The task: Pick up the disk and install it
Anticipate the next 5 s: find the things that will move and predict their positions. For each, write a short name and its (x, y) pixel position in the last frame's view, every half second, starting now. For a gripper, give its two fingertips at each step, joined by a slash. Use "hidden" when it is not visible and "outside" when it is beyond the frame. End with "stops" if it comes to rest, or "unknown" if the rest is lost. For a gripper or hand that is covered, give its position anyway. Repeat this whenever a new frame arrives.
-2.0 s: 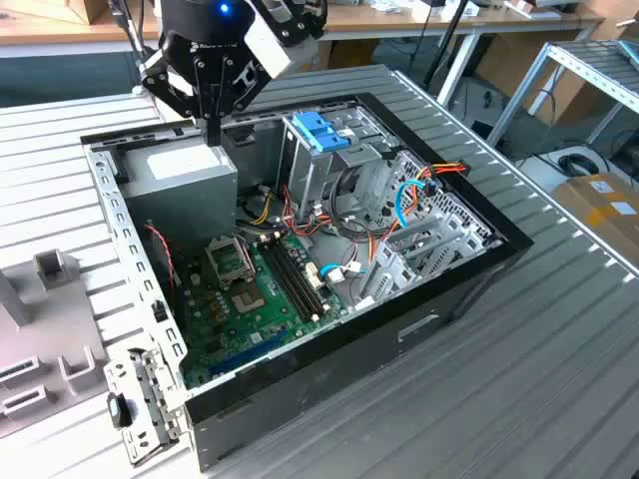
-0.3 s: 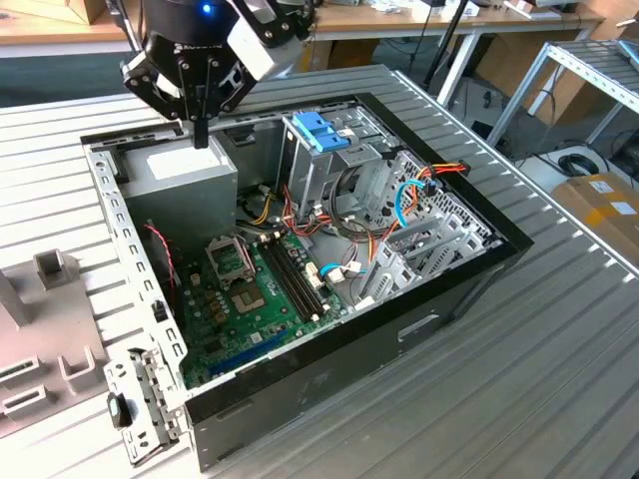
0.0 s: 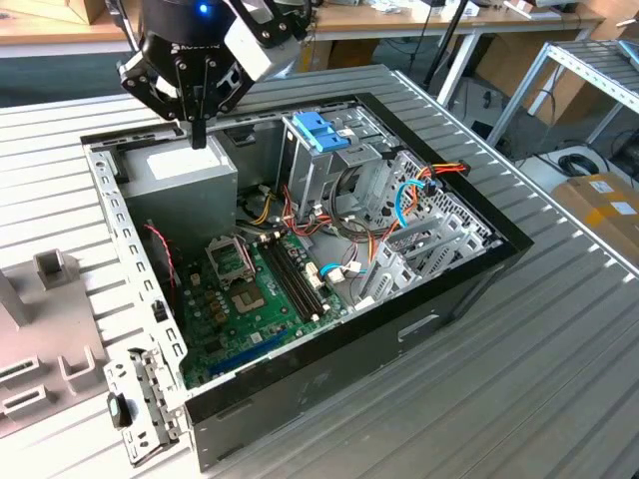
gripper: (202, 149)/(202, 149) (199, 149)/(199, 149) (196, 150)/(196, 150) (194, 150)/(193, 150) (190, 151)/(189, 151) (185, 152)/(184, 152) (180, 153)/(180, 153) (175, 154)/(174, 154) (171, 155)/(170, 155) (165, 157)/(164, 157) (159, 158)/(159, 158)

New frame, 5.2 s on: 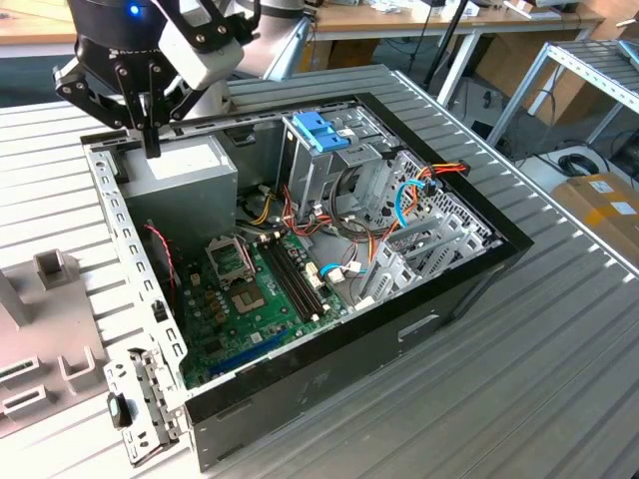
gripper: (158, 158)/(157, 158) (151, 160)/(150, 160) (145, 161)/(144, 161) (138, 162)/(137, 162) (131, 164)/(131, 164) (126, 165)/(125, 165) (120, 166)/(119, 166) (113, 168)/(113, 168) (107, 169)/(107, 169) (102, 170)/(102, 170) (96, 172)/(95, 172)

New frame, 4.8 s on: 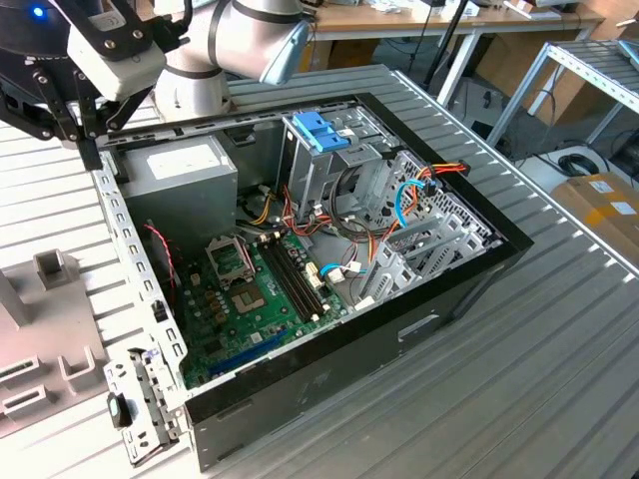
gripper: (98, 171)/(98, 171) (90, 173)/(90, 173) (83, 174)/(83, 174) (75, 176)/(75, 176) (69, 177)/(69, 177) (61, 179)/(61, 179) (55, 180)/(55, 180) (48, 182)/(48, 182) (39, 184)/(39, 184) (28, 186)/(27, 187) (17, 189)/(17, 189)

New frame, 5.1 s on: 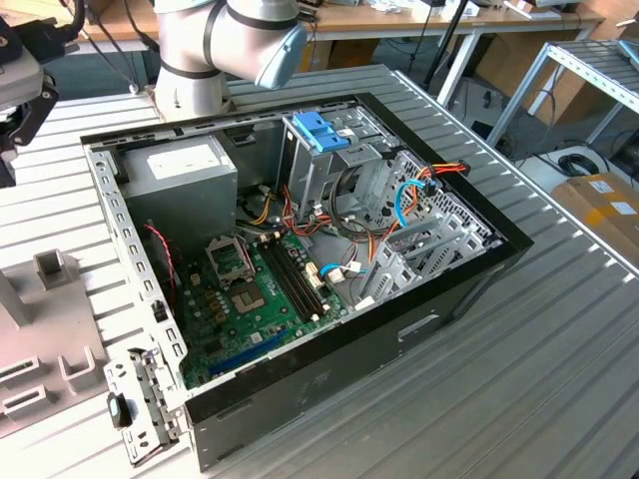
gripper: (14, 189)/(14, 189) (1, 192)/(1, 192) outside outside outside outside outside outside outside outside outside

